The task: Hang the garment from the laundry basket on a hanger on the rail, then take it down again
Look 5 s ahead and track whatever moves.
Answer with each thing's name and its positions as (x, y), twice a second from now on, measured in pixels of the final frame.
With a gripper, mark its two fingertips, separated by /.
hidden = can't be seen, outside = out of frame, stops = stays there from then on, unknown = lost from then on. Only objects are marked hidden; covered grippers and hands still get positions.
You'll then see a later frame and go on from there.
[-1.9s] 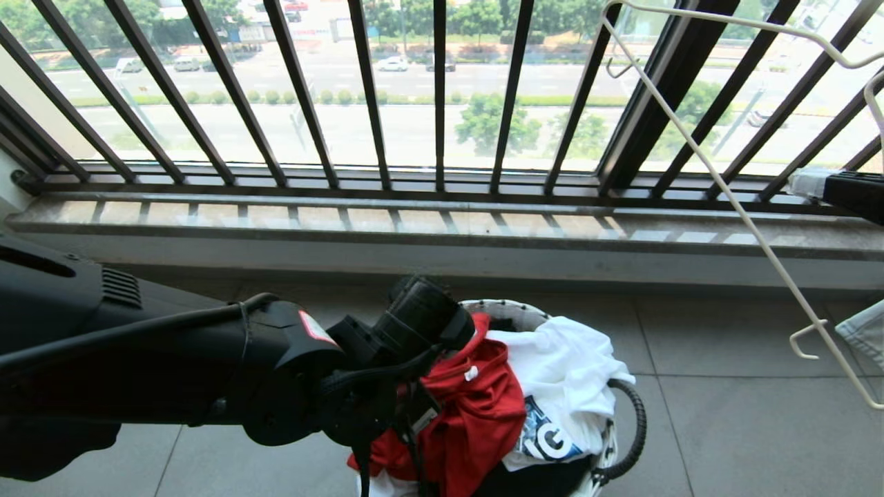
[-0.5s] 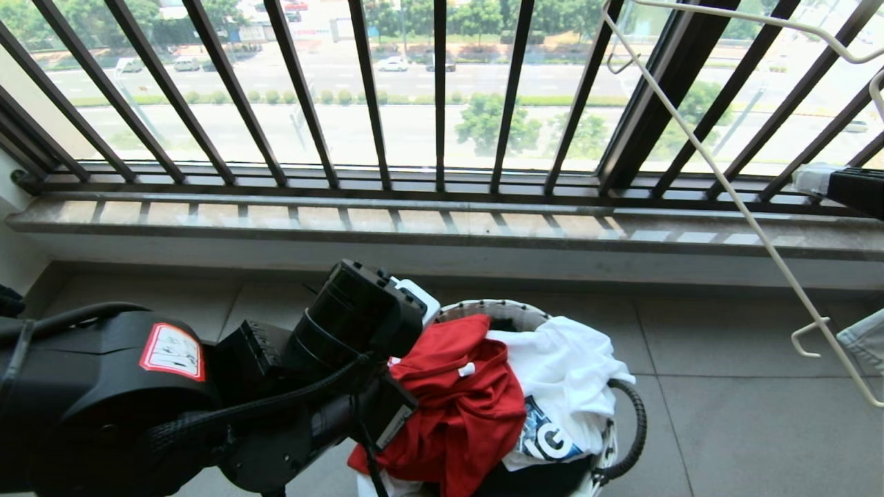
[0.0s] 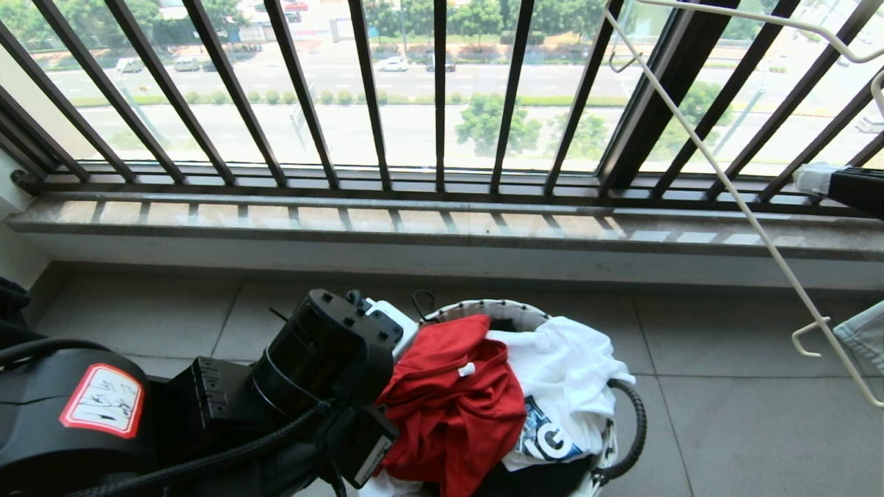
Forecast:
robot's left gripper: (361, 385)/(387, 408) (340, 390)/(392, 432) (344, 363)/(404, 402) (338, 329)/(403, 362) (342, 323)/(407, 354) (330, 334)/(395, 370) (319, 329)/(383, 364) (327, 330)/(389, 363) (338, 336)/(385, 362) (359, 354)/(361, 355) (364, 336)/(367, 337)

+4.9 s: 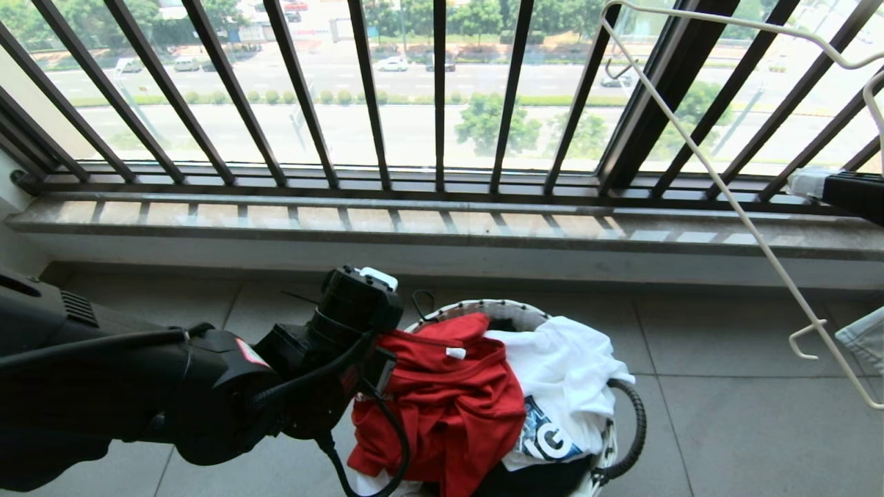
white wire hanger: (786, 168) (777, 177) (768, 185) (764, 188) stops
robot's left gripper: (363, 342)/(366, 343) (372, 327)/(375, 328) (392, 384)/(395, 385) (399, 405)/(402, 406) (370, 385)/(413, 407) (348, 368)/(409, 396) (333, 359)/(397, 386) (329, 351)/(396, 376) (319, 347)/(387, 373) (307, 343)/(374, 369) (314, 344)/(381, 369)
robot's right gripper: (798, 181)/(802, 179) (785, 188)/(789, 186) (769, 195)/(773, 194) (766, 196)/(770, 195) (765, 197)/(769, 195) stops

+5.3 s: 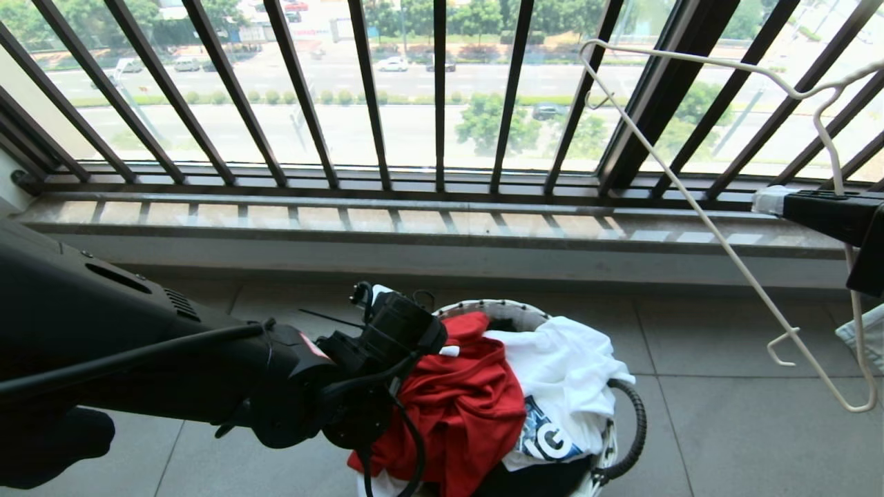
robot's left gripper: (324, 347)/(390, 370) (316, 347)/(380, 371) (315, 348)/(379, 372) (310, 346)/(373, 369) (312, 348)/(364, 367) (337, 352)/(341, 353) (346, 335)/(349, 336) (364, 302)/(367, 303) stops

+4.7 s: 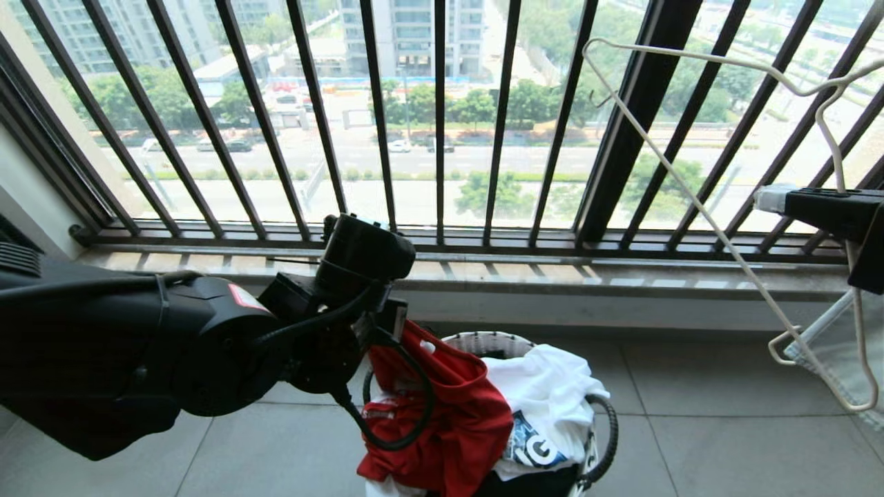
red T-shirt: (435, 414) (428, 421) (417, 429) (408, 436) (404, 440) (401, 421) (399, 404) stops
white wire hanger: (762, 189) (761, 191) (762, 189) (764, 189) (760, 195) (741, 273) (710, 355) (649, 391) (592, 390) (554, 376) (559, 362)
robot's left gripper: (370, 300)/(373, 301) (368, 303)/(371, 304) (375, 288)/(378, 289) (374, 292)/(378, 293) (376, 300)/(379, 301) (376, 269)/(380, 270) (372, 241)/(375, 242) (374, 245)/(377, 245) (374, 245)/(378, 245) (372, 241)/(376, 241) (368, 238)/(372, 238)
robot's right gripper: (761, 197)/(765, 196) (759, 199)/(763, 198) (762, 197)/(765, 196) (764, 195)/(768, 194) (760, 200)/(764, 199) (742, 285)/(745, 282) (725, 371)/(728, 367) (681, 421)/(681, 416) (601, 411)/(603, 407) (566, 402)/(567, 399) (565, 383)/(568, 381)

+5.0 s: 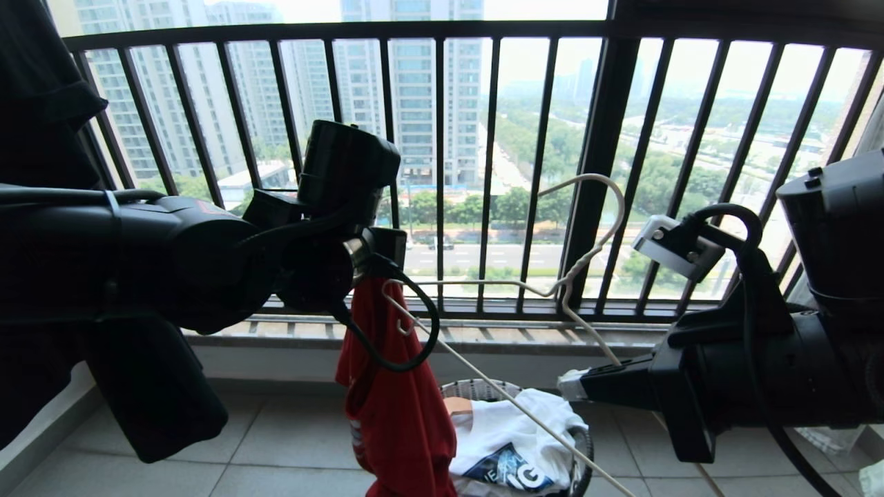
red T-shirt: (398, 399) (403, 404) (406, 406) (413, 408) (419, 409) (425, 405) (422, 397) (414, 385) (421, 385) (433, 384) (443, 388)
white wire hanger: (559, 362) (557, 351) (558, 362) (562, 367) (575, 356) (583, 344) (590, 341) (596, 341) (590, 339) (571, 349) (563, 346)
robot's left gripper: (368, 238)/(372, 238) (383, 247)/(387, 247) (388, 246)/(392, 247) (422, 256)/(426, 257) (427, 252)/(431, 253) (448, 258)/(453, 258) (409, 237)/(414, 237) (397, 219)/(401, 219) (401, 223)/(406, 223) (432, 222)/(437, 222) (457, 233)/(461, 233)
robot's right gripper: (565, 383)/(568, 381) (563, 369)/(565, 367) (565, 384)/(567, 381) (571, 392)/(573, 389) (586, 370)/(589, 367) (604, 345)/(607, 343) (610, 347)/(613, 344) (612, 346)/(615, 343) (610, 338)/(613, 336) (596, 349)/(599, 347) (588, 349)/(591, 347)

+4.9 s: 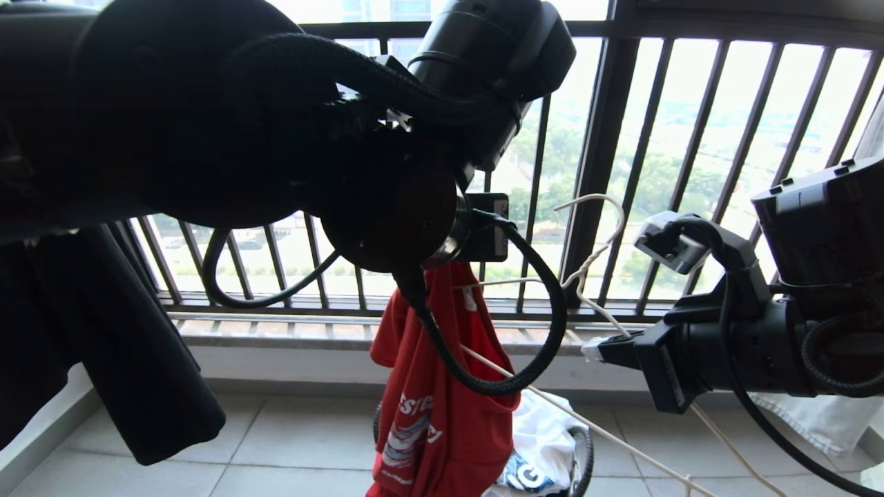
red T-shirt: (443, 388) (444, 386) (450, 383) (457, 376) (462, 374) (462, 371) (459, 364) (460, 364) (457, 367) (457, 363) (451, 359)
white wire hanger: (565, 347) (552, 341) (541, 319) (532, 312) (523, 306) (505, 293) (490, 282) (488, 281) (491, 276) stops
robot's left gripper: (452, 231)/(457, 231) (480, 239)/(485, 239) (501, 243)/(506, 243) (509, 216)/(515, 216) (516, 209)/(522, 209) (537, 191)/(543, 191) (556, 192)/(561, 193) (556, 195)/(562, 195) (519, 194)/(584, 198) (445, 206)/(545, 221) (331, 158)/(397, 168)
robot's right gripper: (589, 348)/(592, 346) (572, 339)/(575, 338) (561, 315)/(564, 314) (546, 306)/(549, 305) (540, 311)/(543, 310) (516, 293)/(519, 292) (495, 281)/(498, 280) (495, 281)/(498, 280) (501, 274)/(504, 273) (508, 265)/(511, 264) (510, 261)/(513, 260)

